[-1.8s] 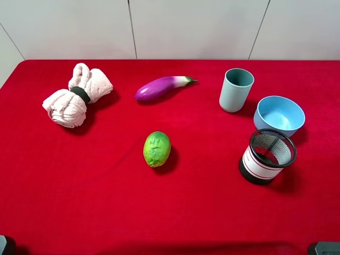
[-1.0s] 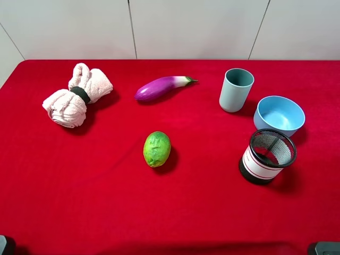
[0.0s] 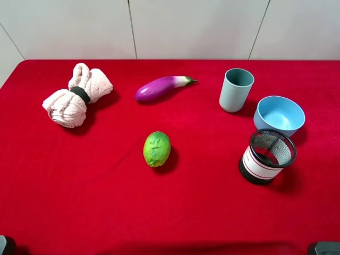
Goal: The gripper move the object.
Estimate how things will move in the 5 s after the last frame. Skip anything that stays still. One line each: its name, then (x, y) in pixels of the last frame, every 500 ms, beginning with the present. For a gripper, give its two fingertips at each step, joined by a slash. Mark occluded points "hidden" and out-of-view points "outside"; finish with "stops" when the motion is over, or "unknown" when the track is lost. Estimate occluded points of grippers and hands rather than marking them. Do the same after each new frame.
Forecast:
black mesh pen holder with white label: (268, 157) (268, 157) (268, 157) (268, 157) (268, 157) (268, 157) (269, 156) (274, 155) (277, 156) (280, 155) (286, 151)
black two-finger gripper: outside (326, 119)/(339, 127) (303, 127)/(339, 138) (286, 141)/(330, 151) (273, 154)/(320, 163) (271, 159)/(316, 167) (273, 157)/(310, 164) (286, 159)/(295, 162) (290, 161)/(293, 162) (293, 159)/(297, 161) (301, 156)/(305, 157)

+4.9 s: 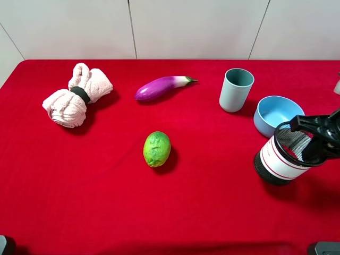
black mesh pen holder with white label: (289, 153) (278, 143) (267, 134) (238, 124) (182, 116) (130, 112) (93, 108) (76, 110) (68, 122) (75, 129) (82, 133)
black two-finger gripper: (304, 158)/(308, 160) (293, 148)/(297, 150) (282, 137)/(286, 139) (252, 124)/(257, 126) (198, 112)/(202, 114) (150, 106)/(155, 107) (115, 102)/(120, 102) (97, 104)/(101, 104) (88, 115)/(92, 115) (91, 121)/(95, 120) (97, 126)/(100, 124)

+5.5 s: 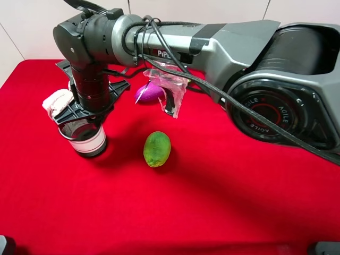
black two-finger gripper: (96, 126)/(101, 124) (83, 131)/(113, 115) (72, 114)/(108, 94) (57, 93)/(103, 71) (65, 70)/(113, 45) (134, 81)/(167, 66) (203, 91)/(221, 88) (262, 103)/(268, 109) (281, 111)/(288, 122) (299, 84)/(304, 96) outside

